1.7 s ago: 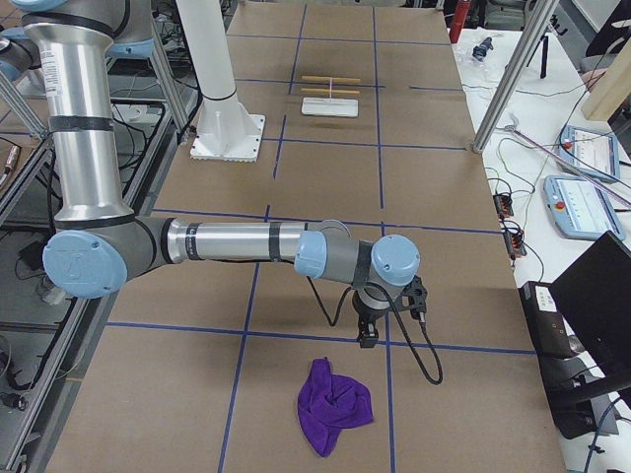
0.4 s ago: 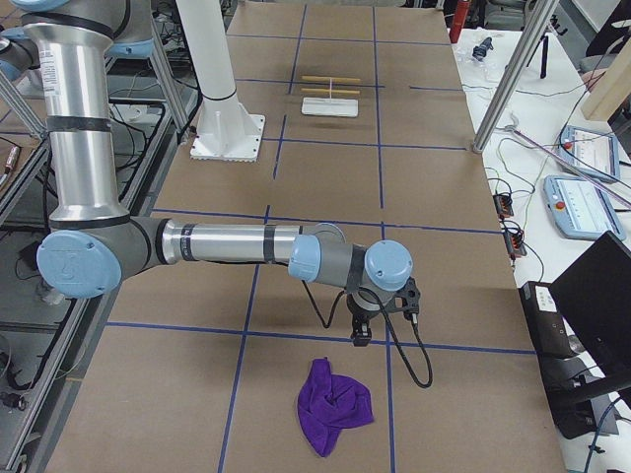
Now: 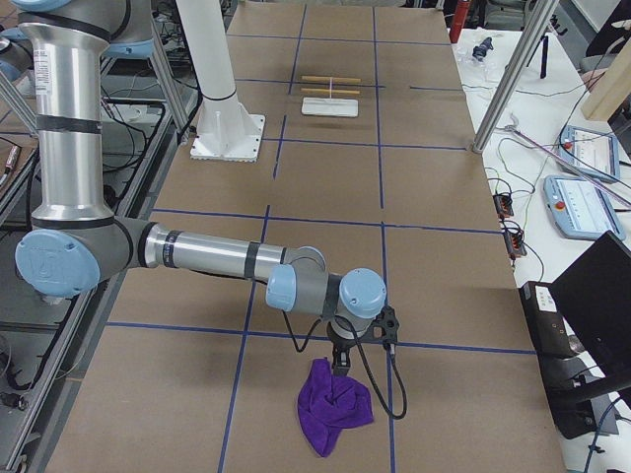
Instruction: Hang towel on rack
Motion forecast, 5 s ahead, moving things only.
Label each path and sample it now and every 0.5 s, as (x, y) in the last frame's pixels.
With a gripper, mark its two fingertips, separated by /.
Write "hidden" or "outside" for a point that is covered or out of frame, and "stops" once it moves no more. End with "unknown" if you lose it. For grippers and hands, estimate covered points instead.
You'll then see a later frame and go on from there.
purple towel: (332, 405) (332, 405) (332, 405) (336, 394) (341, 383) (342, 321) (342, 235) (342, 149) (341, 125) (339, 117) (337, 109)
robot's left gripper: outside outside outside outside outside outside (367, 1)/(363, 3) (368, 26)/(372, 26) (353, 56)/(362, 56) (340, 75)/(351, 77) (330, 85)/(341, 87)
robot's right gripper: (337, 327)/(338, 364) (327, 373)/(325, 405) (324, 391)/(321, 417) (323, 403)/(323, 405) (343, 360)/(343, 360) (359, 255)/(359, 256) (365, 150)/(365, 150) (347, 100)/(347, 100) (333, 81)/(333, 81) (332, 75)/(332, 75) (332, 73)/(332, 74)

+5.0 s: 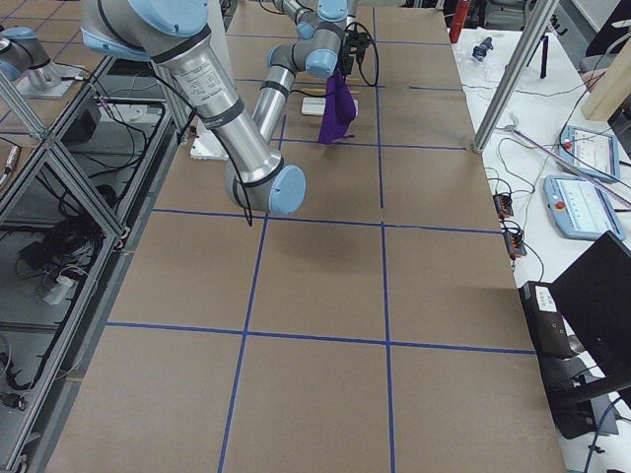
purple towel: (337, 108) (335, 110) (334, 112) (329, 111) (329, 105) (330, 99) (332, 93) stops
robot's left gripper: (330, 86)/(340, 87) (329, 90)/(336, 92) (332, 90)/(332, 90) (329, 81)/(329, 82) (332, 63)/(332, 63) (340, 52)/(340, 52) (341, 54)/(342, 54) (342, 53)/(345, 55) (352, 38)/(353, 43) (366, 5)/(361, 14) outside
robot's right gripper: (332, 73)/(332, 74) (332, 73)/(332, 73) (332, 73)/(332, 74) (331, 78)/(328, 94) (336, 89)/(330, 113) (337, 95)/(331, 118) (337, 95)/(331, 119) (341, 99)/(335, 123) (351, 156)/(345, 181) (343, 237)/(345, 266) (334, 275)/(343, 307)

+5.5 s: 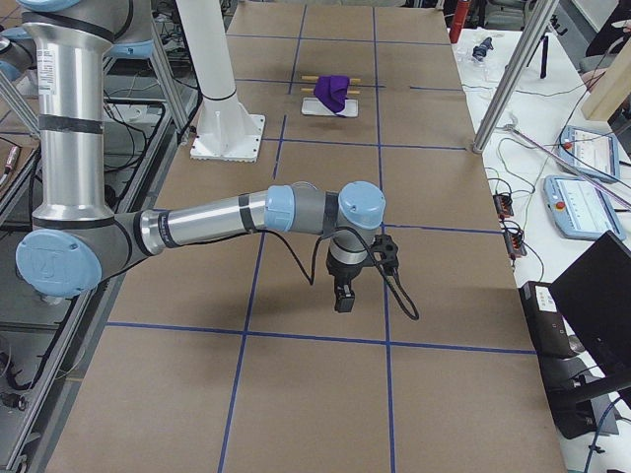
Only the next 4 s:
robot's right gripper: (333, 275)/(339, 308) (333, 285)/(334, 318) (337, 295)/(338, 328) (343, 287)/(346, 320) (344, 283)/(347, 317) stops

